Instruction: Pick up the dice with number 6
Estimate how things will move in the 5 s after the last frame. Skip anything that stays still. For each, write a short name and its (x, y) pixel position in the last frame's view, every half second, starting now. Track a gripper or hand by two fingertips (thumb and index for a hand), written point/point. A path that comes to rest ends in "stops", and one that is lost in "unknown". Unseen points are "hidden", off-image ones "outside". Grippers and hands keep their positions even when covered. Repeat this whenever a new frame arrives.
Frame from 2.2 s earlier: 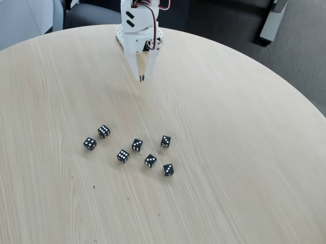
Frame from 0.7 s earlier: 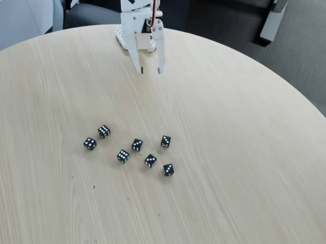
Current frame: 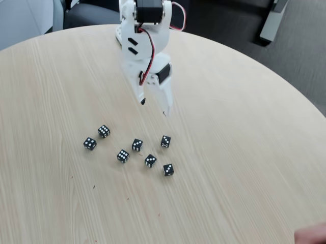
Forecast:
black die with white pips: (104, 131) (104, 131) (104, 131) (104, 131) (104, 131) (103, 131) (102, 130) (109, 122) (129, 103) (148, 85) (155, 80)
white robot gripper: (143, 104)/(166, 115) (113, 110)/(131, 128) (93, 120)/(109, 140) (92, 125)/(108, 144) (96, 123)/(110, 140) (100, 124)/(111, 137) (99, 125)/(108, 136) (105, 119)/(112, 129) (123, 104)/(134, 110) (141, 89)/(156, 90) (149, 85)/(162, 84)
human hand: outside (299, 237)/(280, 229) (295, 234)/(275, 220) (297, 243)/(277, 237) (298, 243)/(279, 239) (297, 243)/(278, 234) (298, 239)/(280, 222) (302, 235)/(286, 216) outside outside outside

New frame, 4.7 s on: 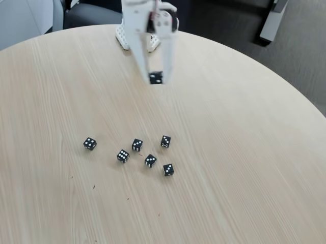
white robot gripper: (149, 83)/(165, 82) (148, 87)/(161, 85) (146, 82)/(157, 80) stops

